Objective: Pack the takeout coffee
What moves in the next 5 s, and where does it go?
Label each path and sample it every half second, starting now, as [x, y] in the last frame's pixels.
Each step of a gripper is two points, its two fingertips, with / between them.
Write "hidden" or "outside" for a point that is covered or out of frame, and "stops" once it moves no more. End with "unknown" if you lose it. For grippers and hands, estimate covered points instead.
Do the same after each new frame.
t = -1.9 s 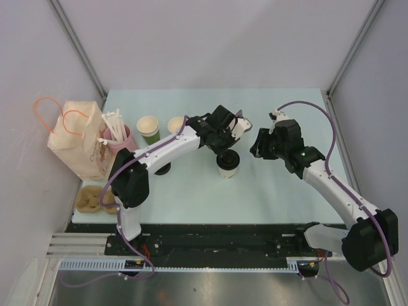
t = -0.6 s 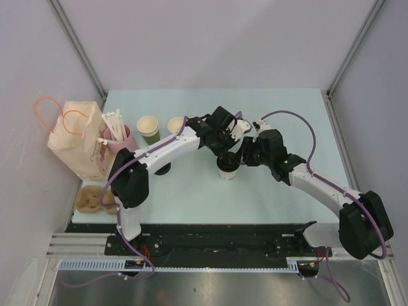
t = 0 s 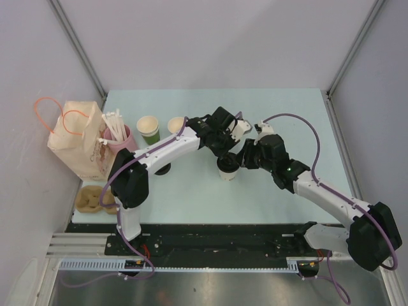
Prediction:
robot's left gripper: [226, 155]/[226, 155] [225, 156]/[225, 156] [225, 157]/[225, 157] [223, 158]/[226, 161] [225, 159]/[228, 163] [221, 154]/[225, 158] [220, 157]/[223, 161] [212, 166]/[216, 168] [214, 162]/[219, 164] [215, 158]/[220, 160] [215, 158]/[220, 160]
robot's right gripper: [235, 157]/[240, 157] [234, 160]/[237, 160] [235, 161]/[237, 161] [235, 161]/[238, 161] [234, 162]/[240, 162] [231, 159]/[240, 154] [229, 169]/[233, 164] [231, 163]/[236, 163] [233, 158]/[238, 159] [231, 161]/[236, 161] [230, 160]/[235, 160]

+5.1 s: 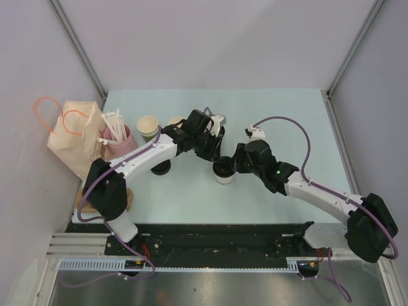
white cup with black lid: [224, 170] [222, 170] [222, 170] [223, 171] [223, 170] [222, 170] [222, 170] [222, 168] [247, 143] [245, 133] [244, 136]
robot's left gripper: [215, 158]/[220, 160] [216, 160]/[220, 161] [217, 161]/[221, 162] [218, 160]/[222, 162] [217, 157]/[222, 159] [191, 130]/[203, 135] [173, 123]/[187, 127] stops
robot's right gripper: [230, 161]/[234, 161] [230, 161]/[232, 161] [231, 163]/[232, 163] [231, 165]/[234, 165] [231, 160]/[237, 159] [214, 165]/[222, 157] [215, 175]/[219, 169] [217, 171]/[218, 171] [243, 142]/[243, 142] [242, 127]/[242, 127] [239, 131]/[239, 131]

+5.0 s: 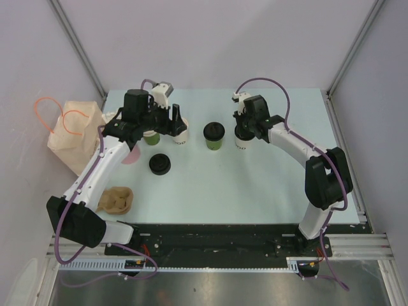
robot's left gripper: [172, 122]/[186, 127] [164, 120]/[180, 126] [130, 124]/[149, 131] [121, 181]/[132, 188] [111, 196]/[117, 204] [113, 204]/[118, 211] [113, 205]/[117, 214] [113, 205]/[116, 213] [113, 206]/[117, 216] [114, 207]/[116, 212] [113, 204]/[114, 206]
robot's right gripper: [239, 131]/[239, 131] [234, 132]/[243, 128] [232, 124]/[247, 117] [223, 136]/[238, 127] [219, 156]/[233, 145] [217, 159]/[231, 149] [215, 163]/[228, 152] [214, 165]/[227, 154] [213, 167]/[225, 155] stops

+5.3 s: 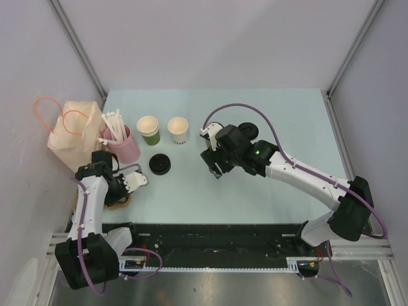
brown cardboard cup carrier: [102, 196] [104, 197] [105, 200] [105, 204] [105, 206] [105, 203] [105, 201] [105, 202] [103, 201] [103, 196] [103, 197]
robot's left gripper: [113, 201]/[114, 203] [116, 193]/[116, 193] [118, 196]/[118, 196] [118, 197]/[118, 197] [112, 192]/[119, 203] [112, 194]/[121, 211] [114, 189]/[121, 208] [119, 201]/[123, 216] [119, 207]/[119, 207] [116, 195]/[119, 208] [117, 189]/[121, 200]
robot's right gripper: [211, 170]/[223, 159] [207, 173]/[219, 162] [206, 178]/[218, 166] [207, 179]/[218, 167] [206, 181]/[217, 168] [206, 181]/[217, 169] [206, 185]/[217, 172] [206, 186]/[217, 174] [206, 187]/[216, 175] [205, 191]/[215, 178] [204, 192]/[215, 180]

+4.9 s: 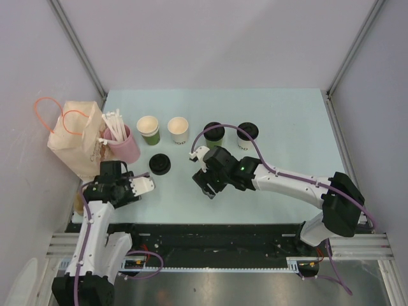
brown cardboard cup carrier: [103, 197] [103, 197] [103, 197] [104, 196] [105, 196] [105, 196] [105, 196] [106, 195] [108, 194] [114, 191] [115, 191]
robot's left gripper: [116, 186]/[121, 199] [117, 197]/[119, 207] [118, 202]/[118, 204] [117, 196]/[117, 196] [119, 196]/[120, 202] [121, 200]/[122, 206] [120, 201]/[120, 204] [120, 199]/[120, 201] [123, 200]/[123, 200] [126, 195]/[126, 195] [127, 195]/[127, 195]
robot's right gripper: [204, 192]/[215, 180] [205, 192]/[215, 180] [205, 192]/[215, 180] [205, 192]/[215, 180] [204, 193]/[215, 181] [204, 194]/[215, 182] [204, 195]/[215, 183] [204, 195]/[214, 183] [183, 189]/[194, 180] [150, 189]/[161, 186] [147, 189]/[155, 191]

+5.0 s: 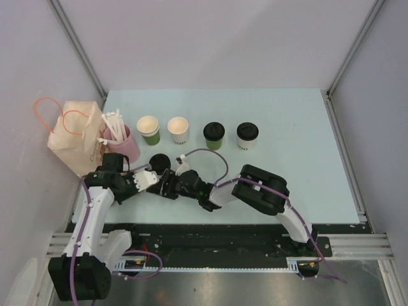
brown cardboard cup carrier: [115, 191] [116, 192] [119, 196] [119, 196] [119, 196] [119, 196] [117, 196] [114, 193] [112, 187] [112, 179] [113, 175]
robot's left gripper: [127, 195]/[127, 195] [128, 196]/[128, 196] [131, 193]/[134, 201] [134, 190]/[137, 197] [137, 195]/[139, 199] [137, 195]/[138, 197] [138, 195]/[138, 195] [133, 188]/[133, 188] [131, 182]/[131, 182] [131, 171]/[131, 171] [137, 170]/[137, 170]
robot's right gripper: [147, 189]/[155, 191] [140, 187]/[146, 191] [142, 189]/[146, 193] [141, 191]/[145, 194] [141, 191]/[145, 194] [140, 190]/[144, 194] [141, 191]/[144, 195] [140, 192]/[144, 195] [137, 197]/[138, 198] [135, 199]/[137, 201] [140, 198]/[146, 203]

